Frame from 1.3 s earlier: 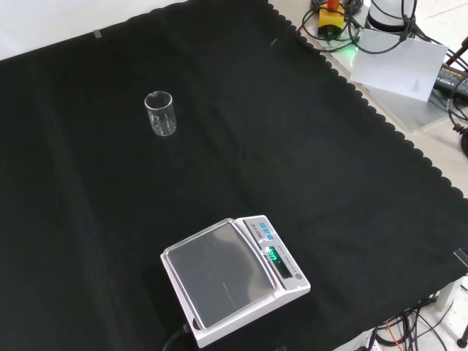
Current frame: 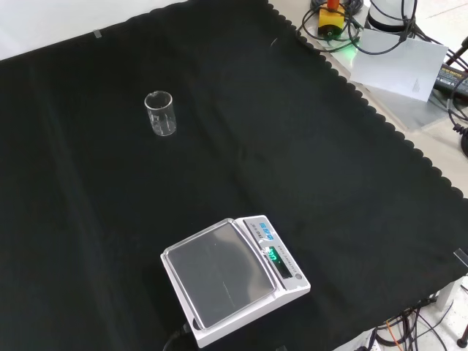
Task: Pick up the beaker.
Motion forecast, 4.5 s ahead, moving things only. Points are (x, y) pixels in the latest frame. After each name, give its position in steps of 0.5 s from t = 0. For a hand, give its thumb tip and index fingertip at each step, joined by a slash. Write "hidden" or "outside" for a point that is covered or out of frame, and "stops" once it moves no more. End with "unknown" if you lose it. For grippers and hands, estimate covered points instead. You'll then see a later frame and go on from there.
white five-fingered robot hand: outside (233, 20)/(173, 0) (223, 42)/(162, 17) (209, 67)/(148, 41) (196, 90)/(136, 65) (181, 111)/(122, 87) (169, 117)/(113, 95) (167, 123)/(114, 105) (170, 128)/(126, 116) (174, 127)/(141, 115)

